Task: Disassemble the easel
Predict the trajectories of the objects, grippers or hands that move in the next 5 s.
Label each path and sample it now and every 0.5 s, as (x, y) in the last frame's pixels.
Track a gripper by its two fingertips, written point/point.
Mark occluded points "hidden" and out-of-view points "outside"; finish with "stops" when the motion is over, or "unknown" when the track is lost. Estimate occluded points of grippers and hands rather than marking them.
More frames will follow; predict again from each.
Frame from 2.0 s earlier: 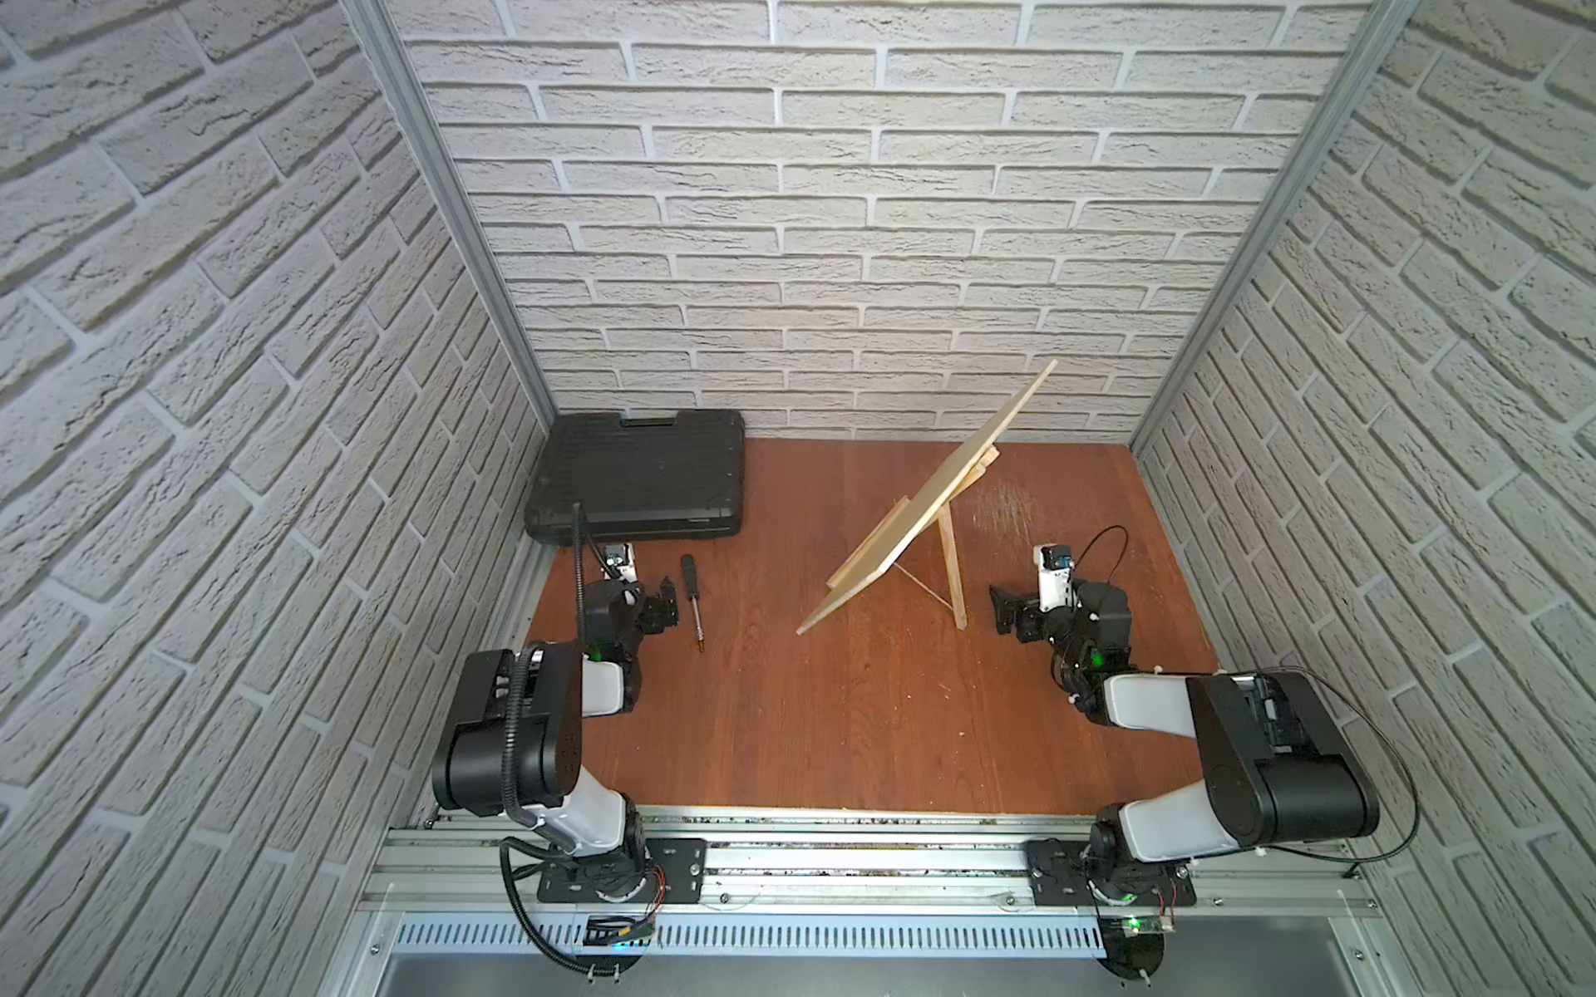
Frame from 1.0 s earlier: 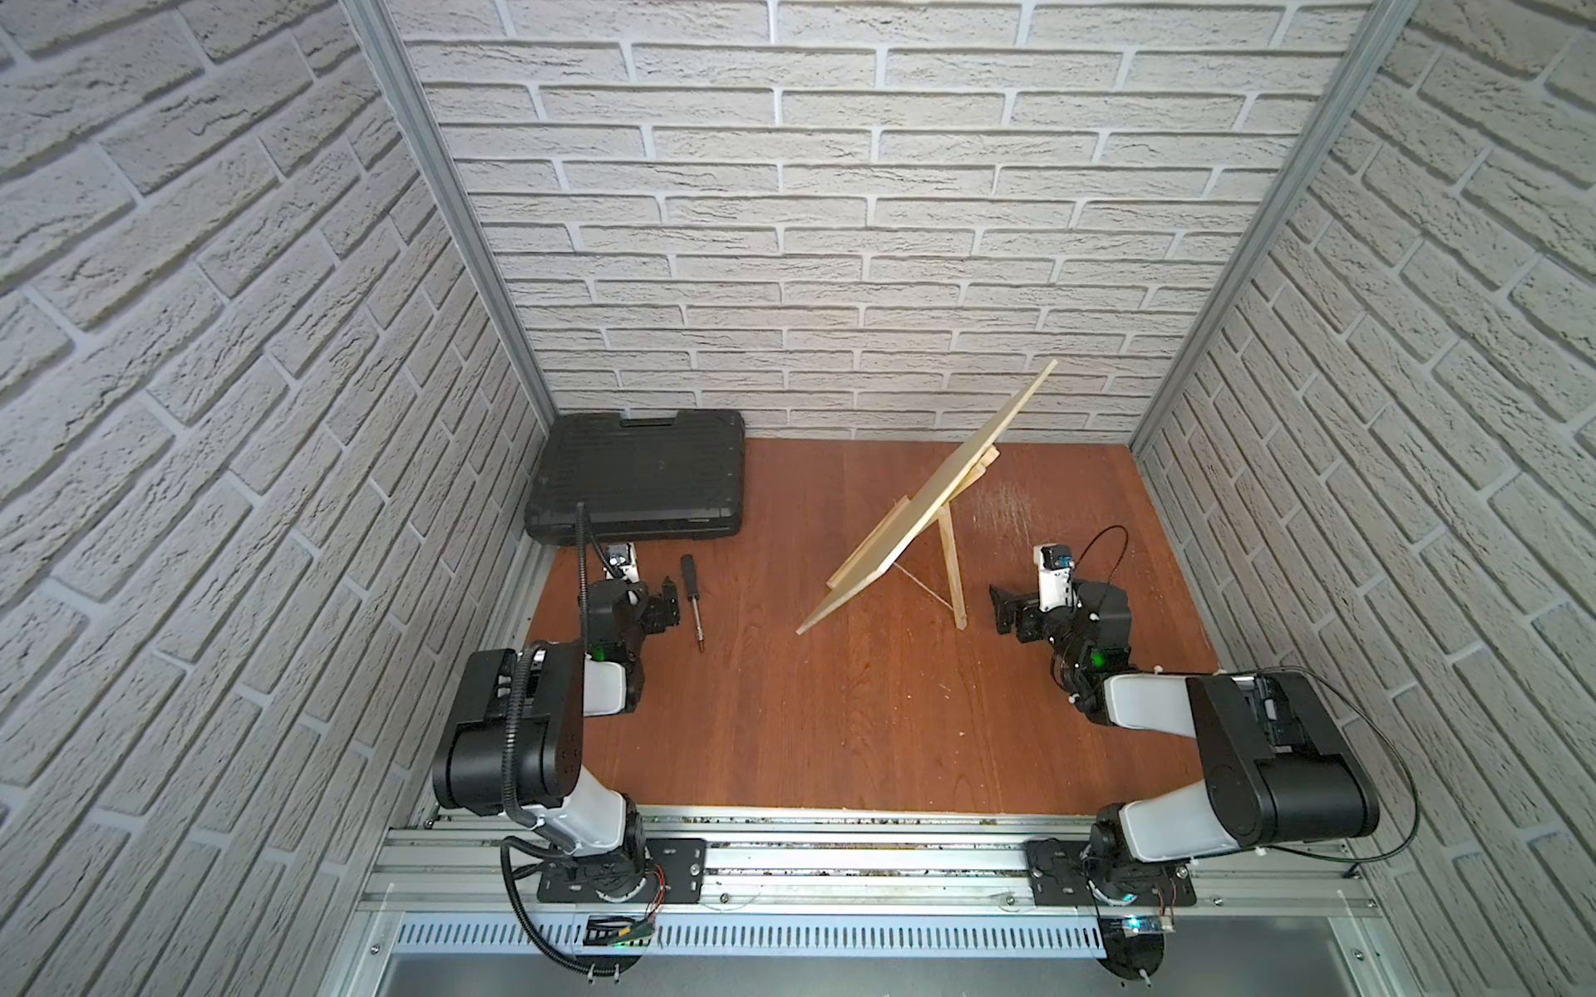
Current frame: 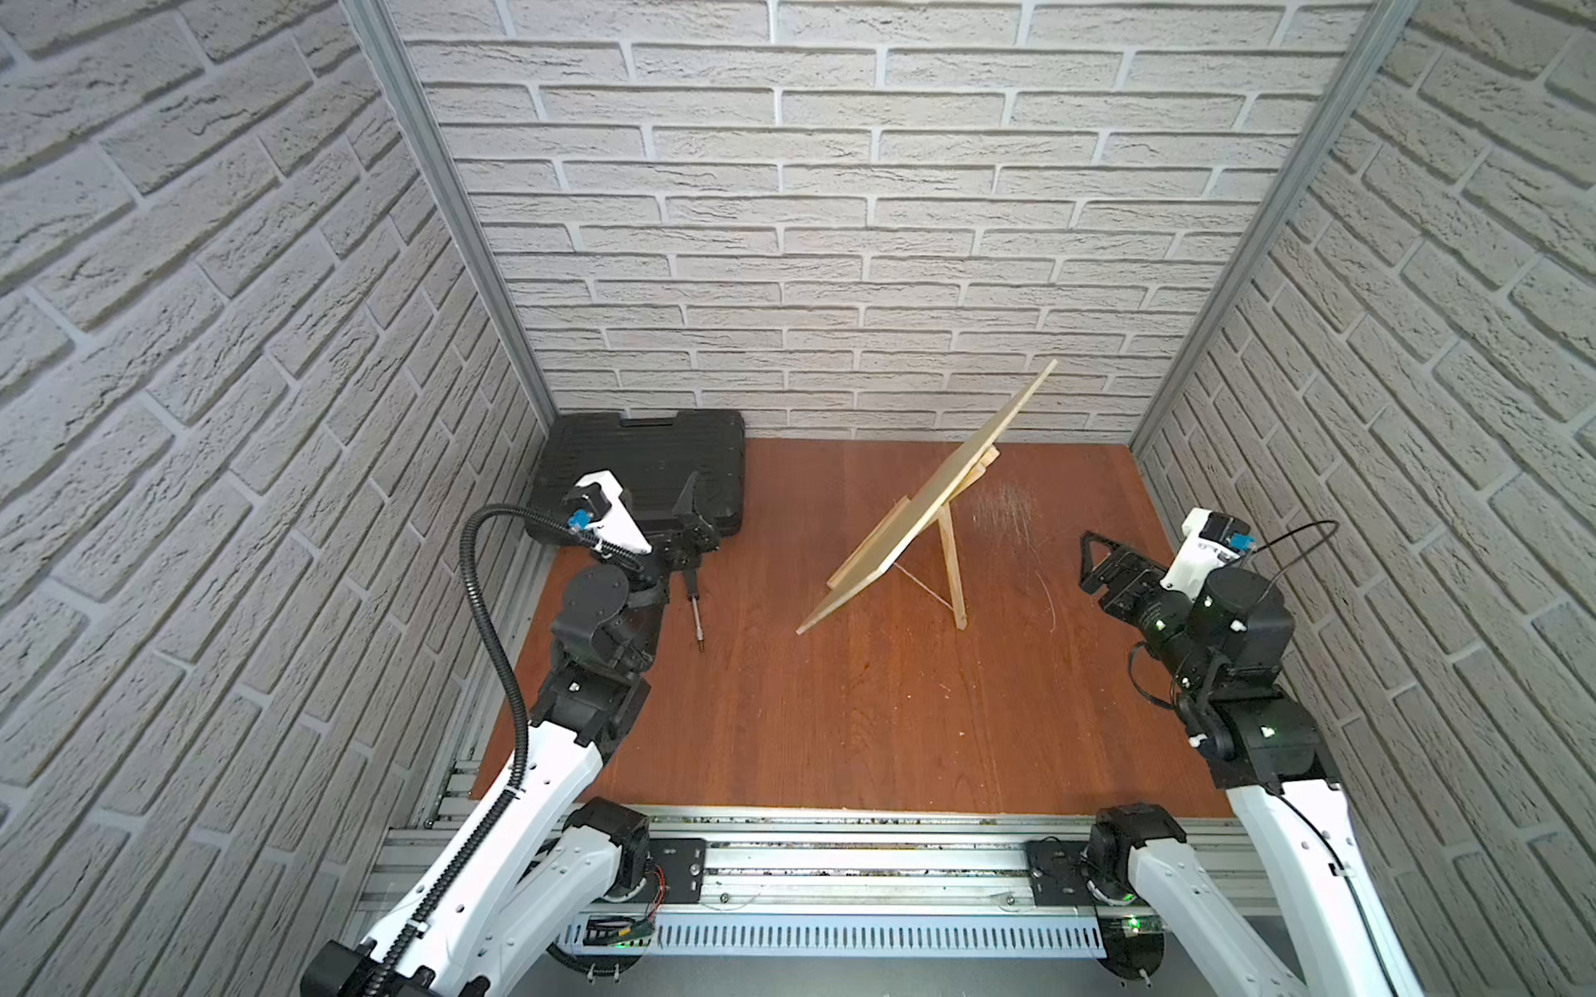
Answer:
light plywood board: (925, 501) (925, 501) (925, 501) (925, 501) (925, 498) (925, 494) (995, 476) (1018, 463) (1011, 467) (954, 507) (897, 547)
wooden easel frame: (928, 523) (928, 523) (928, 523) (928, 523) (928, 523) (933, 513) (1002, 494) (1016, 485) stops
robot's left gripper: (630, 491)/(697, 477) (718, 541)/(778, 547) (718, 580)/(777, 585) (719, 585)/(777, 588) (720, 585)/(779, 590) (718, 586)/(777, 591) (719, 586)/(777, 591) (719, 586)/(778, 590) (720, 587)/(778, 591) (715, 582)/(774, 581) (727, 571)/(762, 545)
robot's right gripper: (1083, 535)/(1130, 559) (1026, 535)/(1060, 563) (889, 521)/(936, 550) (887, 512)/(917, 533) (898, 520)/(910, 530) (932, 509)/(937, 513) (1013, 487)/(1017, 490) (1030, 481)/(1034, 484) (1043, 470)/(1048, 473) (1049, 467)/(1052, 470) (976, 542)/(979, 544)

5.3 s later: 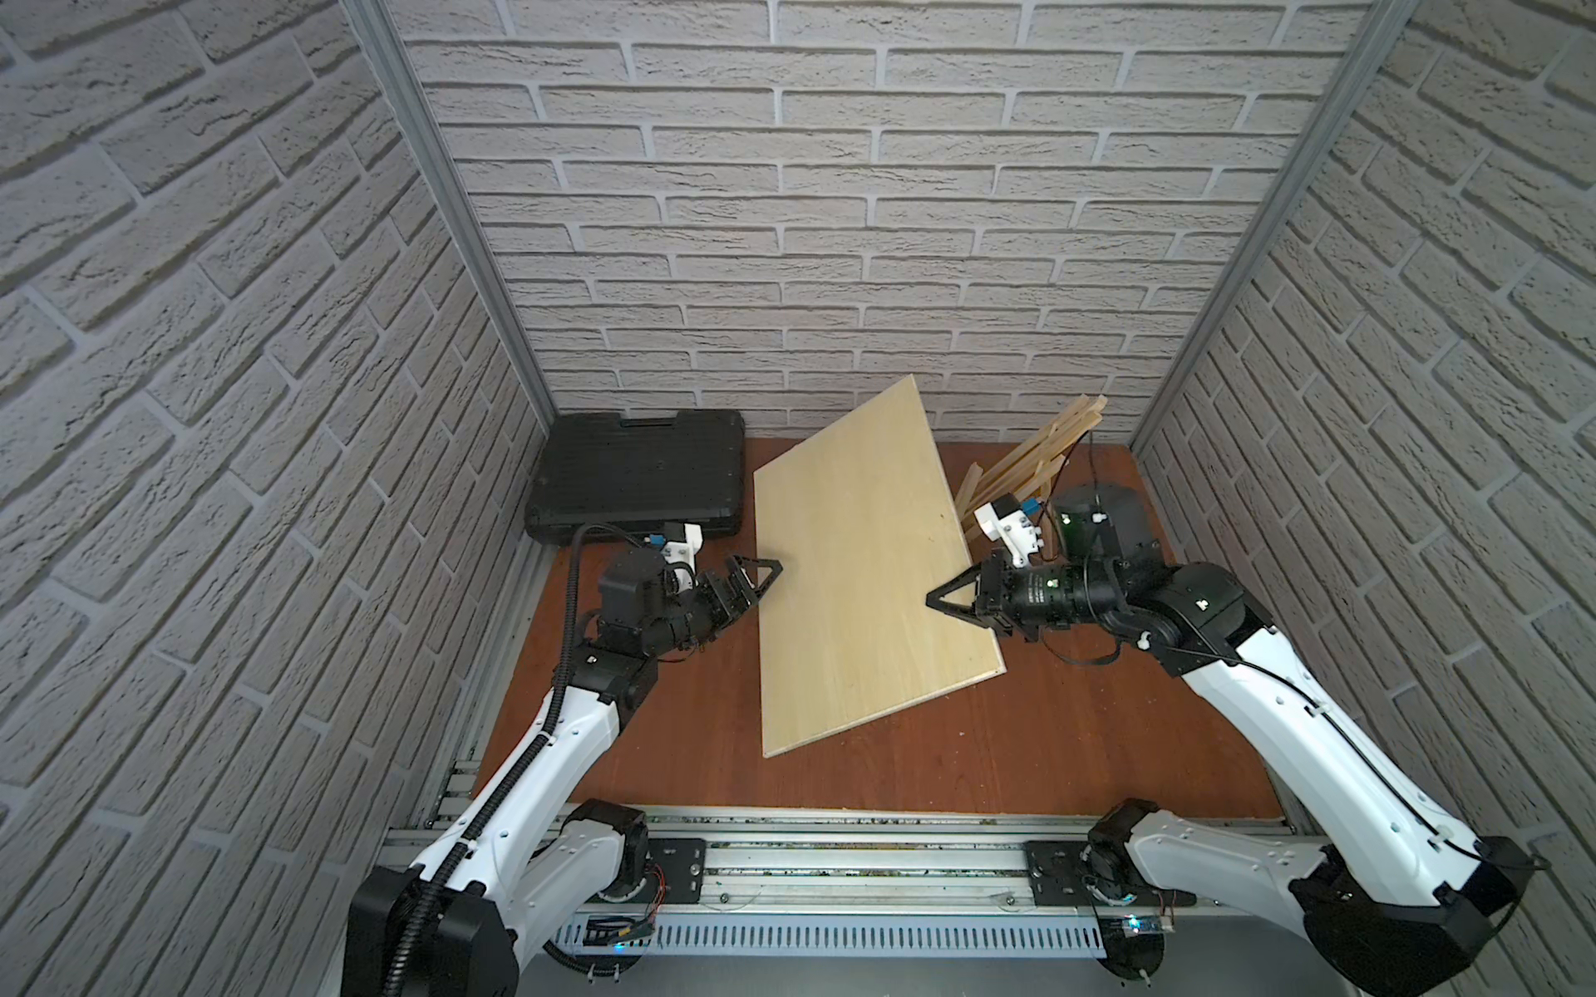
light plywood board: (863, 571) (858, 574) (867, 595) (856, 604) (830, 601) (835, 606) (832, 607) (830, 611) (827, 615) (828, 622) (834, 628)
robot's left gripper: (747, 595)/(777, 566) (751, 615)/(778, 584) (698, 645)/(737, 608) (693, 670)/(732, 631) (712, 670)/(744, 635) (720, 678)/(751, 642) (726, 671)/(755, 634) (733, 664)/(761, 628) stops
robot's right gripper: (930, 597)/(932, 599) (924, 603)/(927, 605) (930, 640)/(933, 642) (887, 645)/(891, 646) (876, 643)/(879, 644) (883, 653)/(894, 656) (879, 655)/(894, 659) (885, 663)/(907, 667) (882, 666)/(908, 671) (914, 691)/(948, 696) (917, 689)/(953, 693)

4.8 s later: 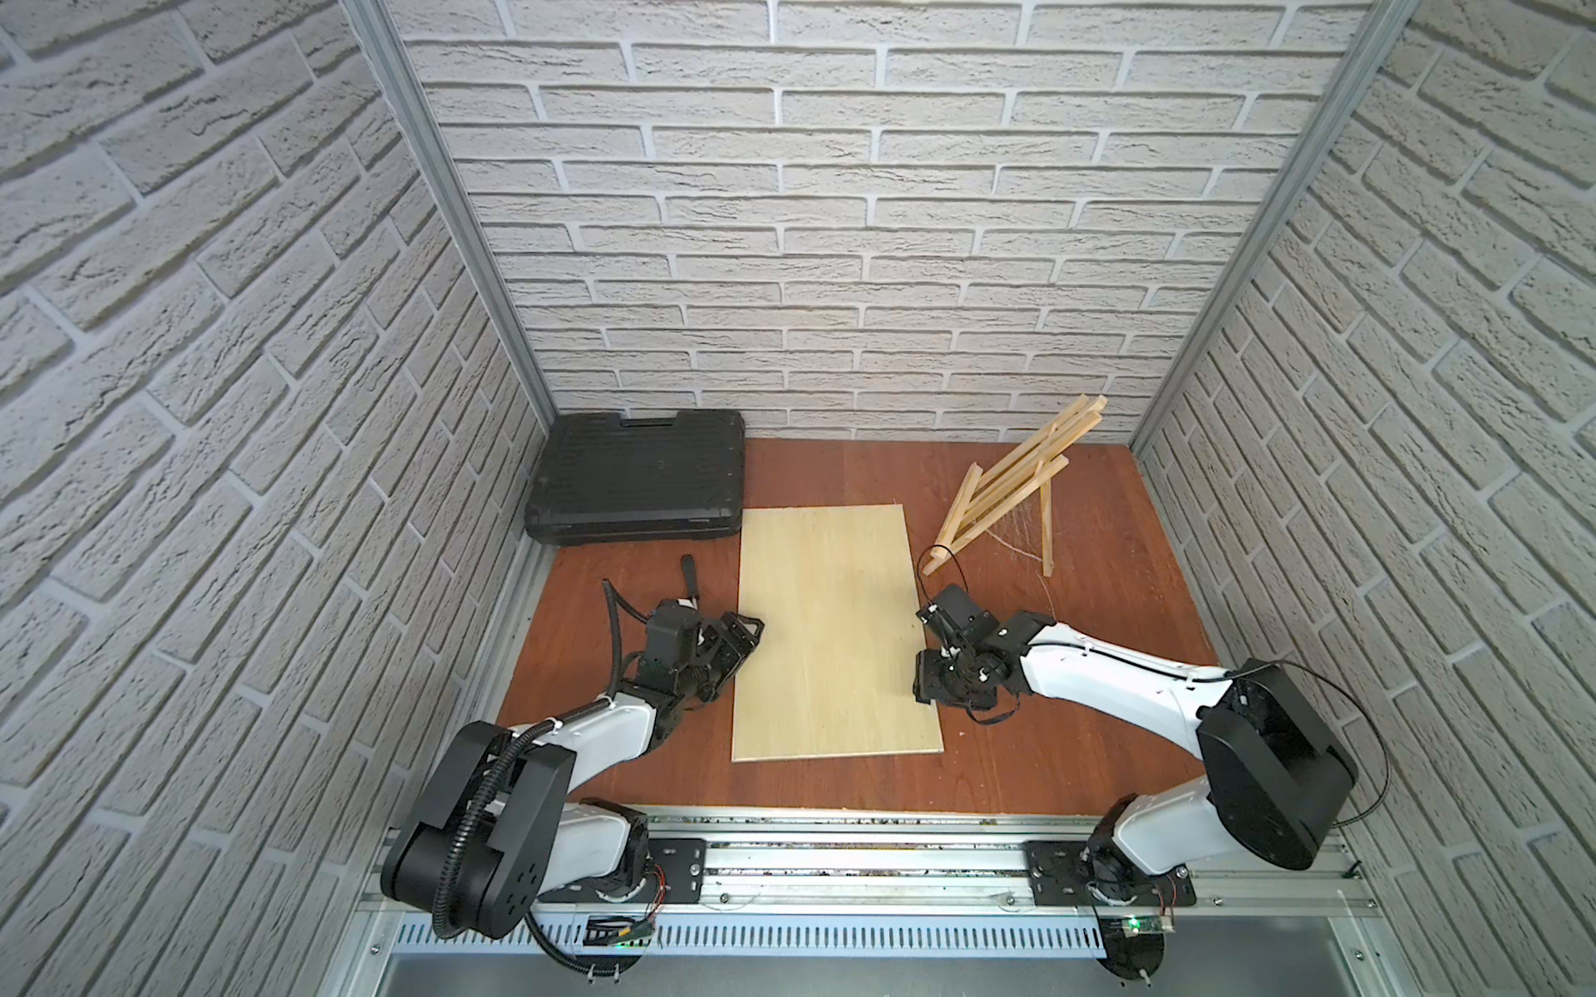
robot's left gripper: (735, 663)/(762, 627) (746, 649)/(774, 614) (752, 642)/(781, 608) (746, 646)/(778, 612) (745, 646)/(779, 614) (749, 641)/(785, 611) (738, 653)/(777, 622) (731, 612)/(775, 585) (836, 528)/(889, 521) (875, 517)/(920, 515) (905, 525)/(948, 531)
robot's right gripper: (916, 690)/(951, 694) (917, 689)/(952, 694) (915, 691)/(950, 695) (929, 680)/(963, 684) (919, 687)/(952, 688) (909, 704)/(941, 707) (908, 690)/(943, 694) (926, 671)/(962, 676) (1062, 576)/(1101, 589) (1071, 506)/(1110, 520) (1011, 493)/(1045, 506)

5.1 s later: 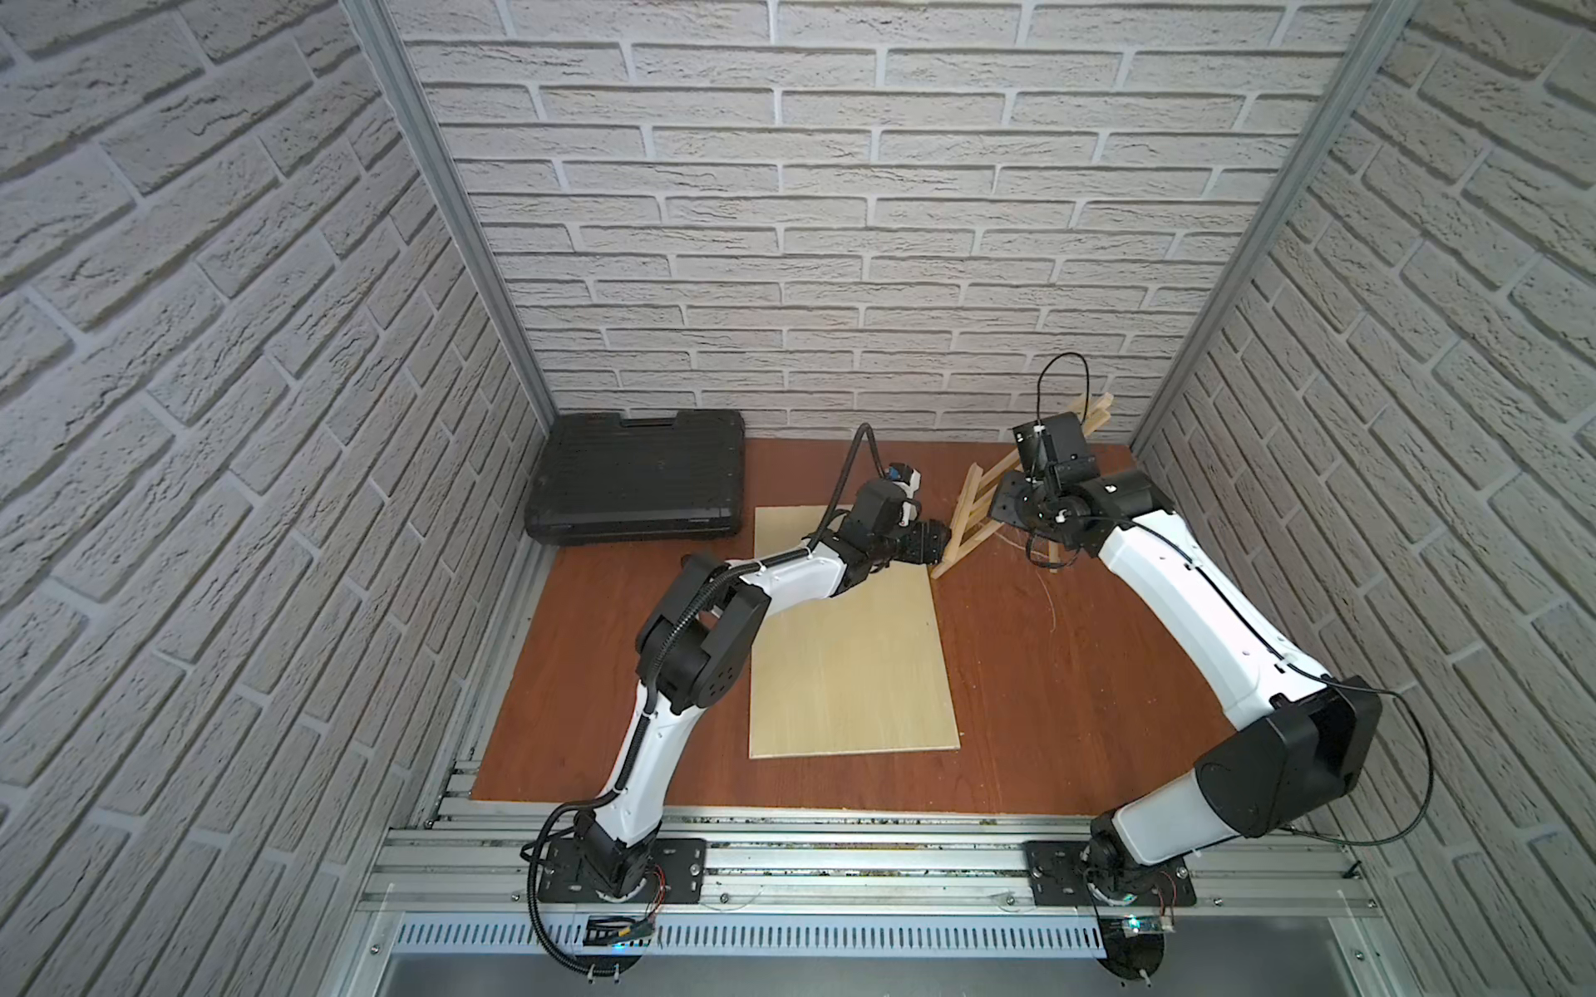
wooden easel frame: (1022, 481) (1022, 481) (1027, 475) (1034, 474) (1034, 486) (1016, 489) (1015, 493) (1027, 510) (1048, 531) (1058, 549) (1053, 559)
robot's left gripper: (908, 526)/(951, 533) (909, 527)/(952, 536) (908, 528)/(951, 538) (910, 531)/(954, 543) (902, 536)/(946, 549) (869, 516)/(912, 522) (860, 513)/(904, 519) (889, 508)/(935, 523) (897, 525)/(942, 544) (908, 526)/(953, 549) (913, 527)/(958, 553)
robot's right gripper: (999, 498)/(1033, 509) (992, 506)/(1022, 516) (1003, 499)/(1015, 504) (1013, 495)/(1024, 499) (1049, 491)/(1054, 492) (1033, 493)/(1038, 496) (1030, 485)/(1033, 489) (1051, 509)/(1053, 513) (1084, 546)/(1085, 550) (1102, 571)/(1104, 575) (1094, 571)/(1094, 575)

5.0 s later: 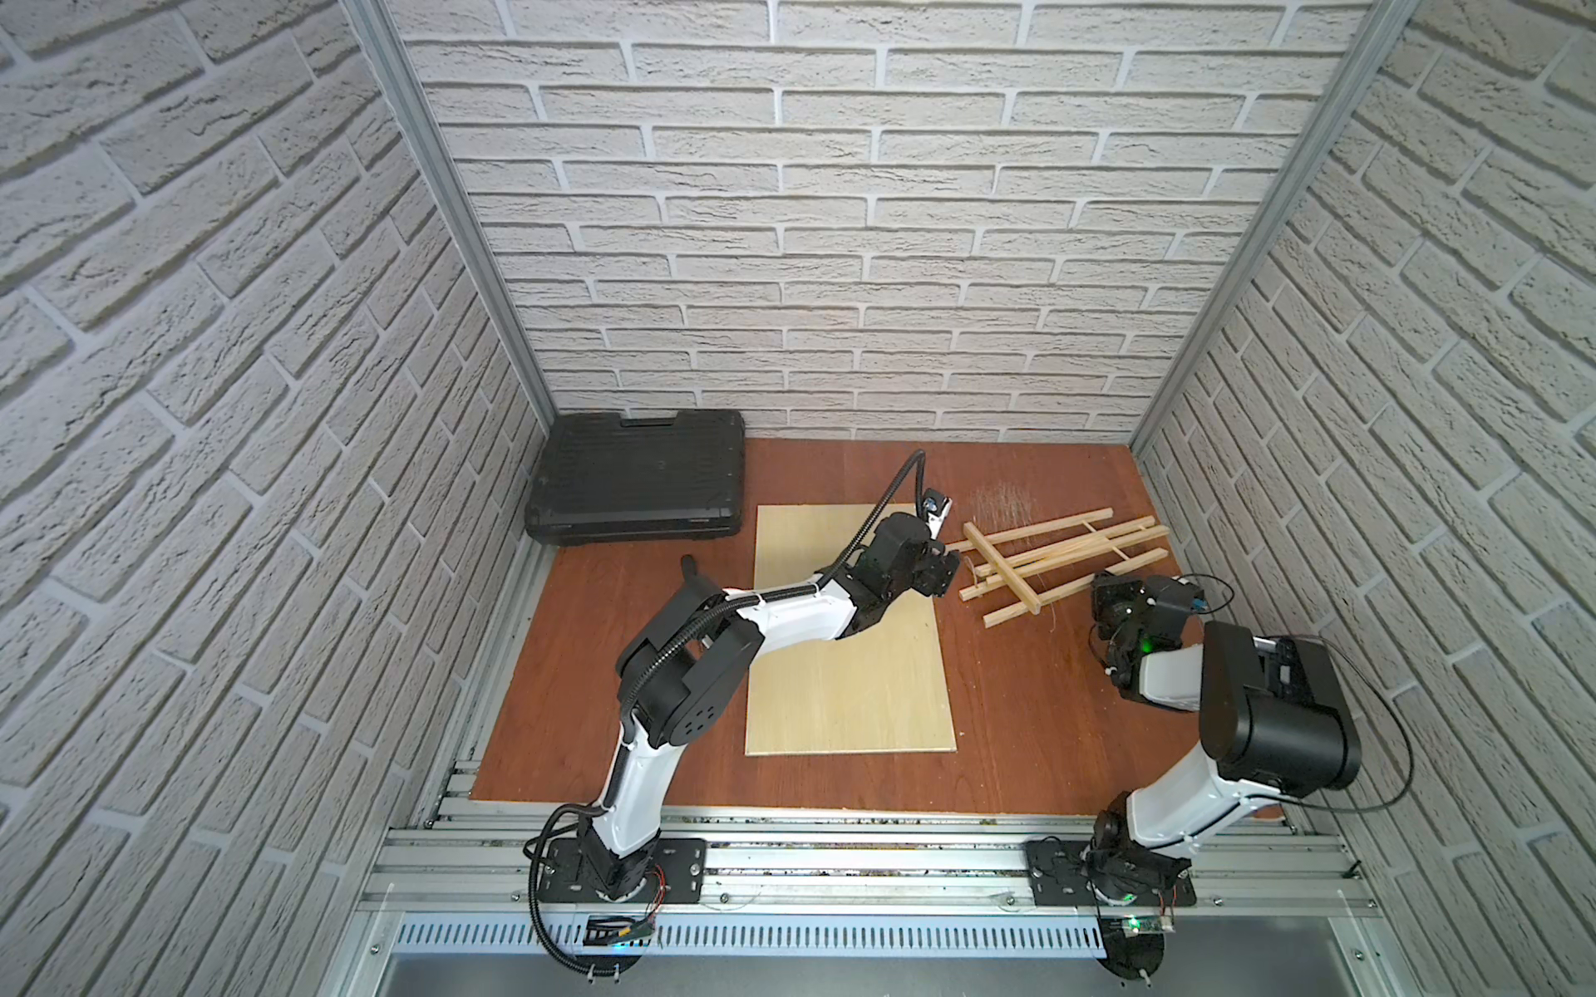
wooden easel frame: (1055, 561) (1032, 536) (1037, 551) (1037, 568) stops
robot's left gripper: (913, 527)/(958, 553) (911, 527)/(956, 553) (905, 523)/(951, 548) (870, 527)/(918, 541) (785, 561)/(837, 555) (739, 601)/(790, 584) (668, 572)/(735, 556) (593, 502)/(665, 482) (556, 557)/(616, 529) (544, 580)/(606, 557) (583, 583)/(643, 570)
robot's right gripper: (1097, 573)/(1097, 578) (1077, 539)/(1077, 543) (1080, 560)/(1081, 565) (1085, 592)/(1087, 603) (1105, 590)/(1114, 611) (999, 560)/(1017, 570) (963, 599)/(991, 599) (1001, 535)/(1066, 549) (1057, 560)/(1121, 576) (1031, 568)/(1093, 569) (1026, 570)/(1088, 568)

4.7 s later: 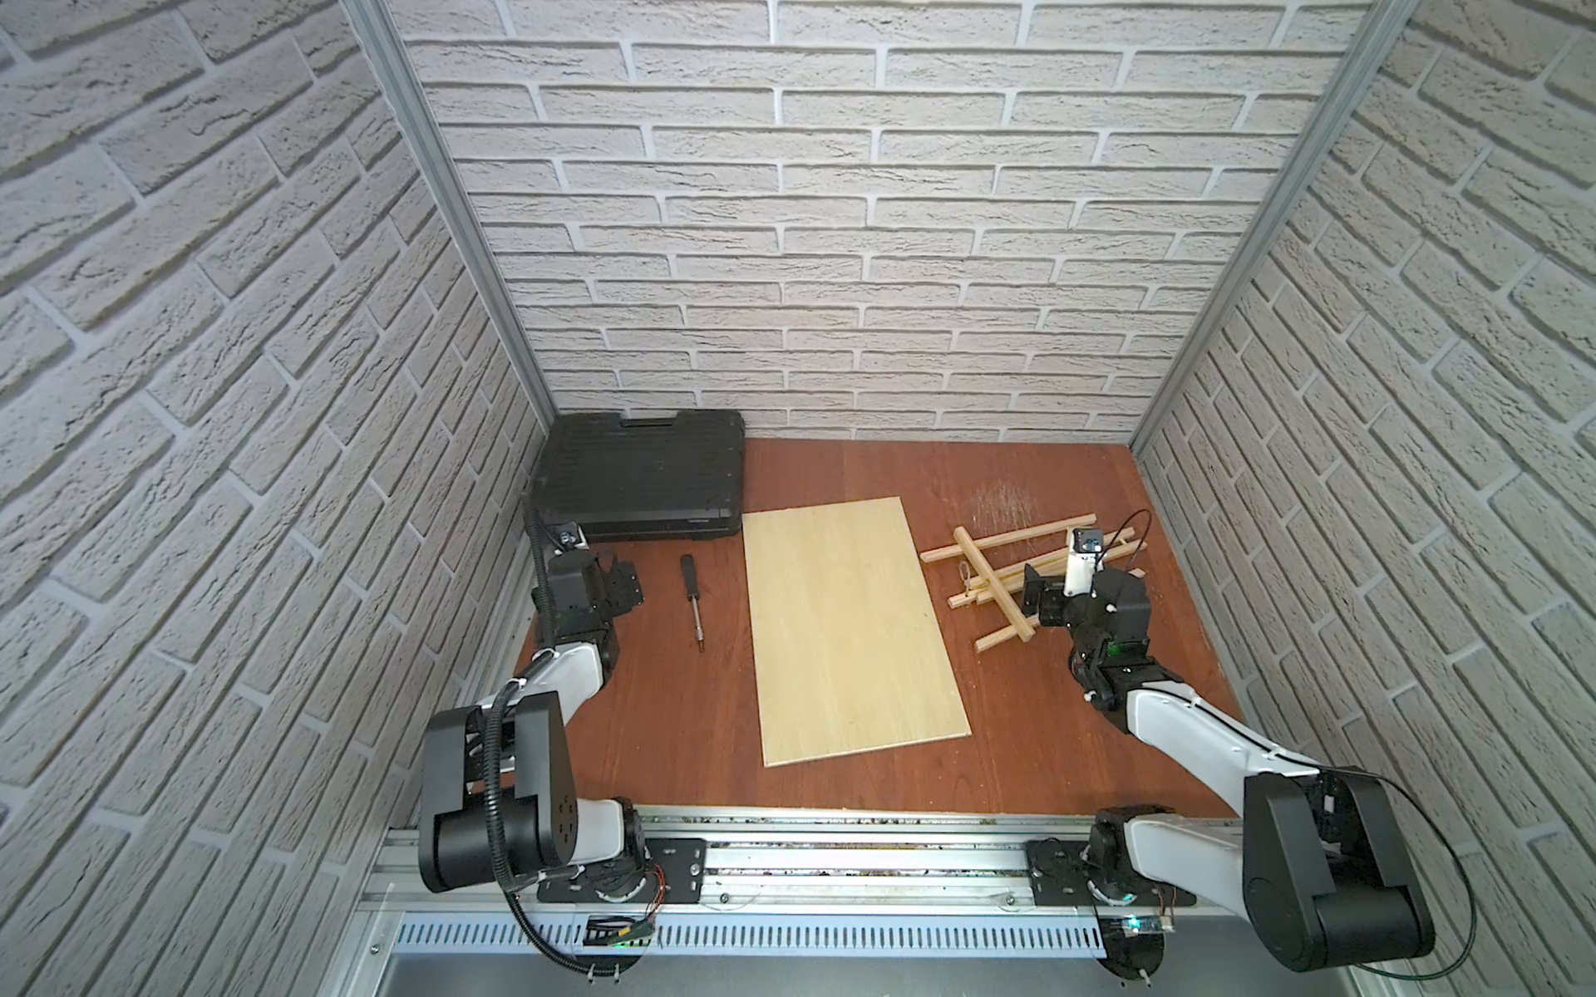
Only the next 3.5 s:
robot's left gripper: (559, 586)/(620, 568) (586, 585)/(646, 573) (599, 586)/(659, 578) (606, 581)/(666, 577) (600, 583)/(660, 576) stops
robot's right gripper: (1026, 567)/(1088, 565) (1025, 579)/(1083, 576) (1016, 595)/(1078, 589) (1014, 604)/(1075, 599) (1004, 605)/(1062, 601) (1001, 575)/(1060, 572) stops

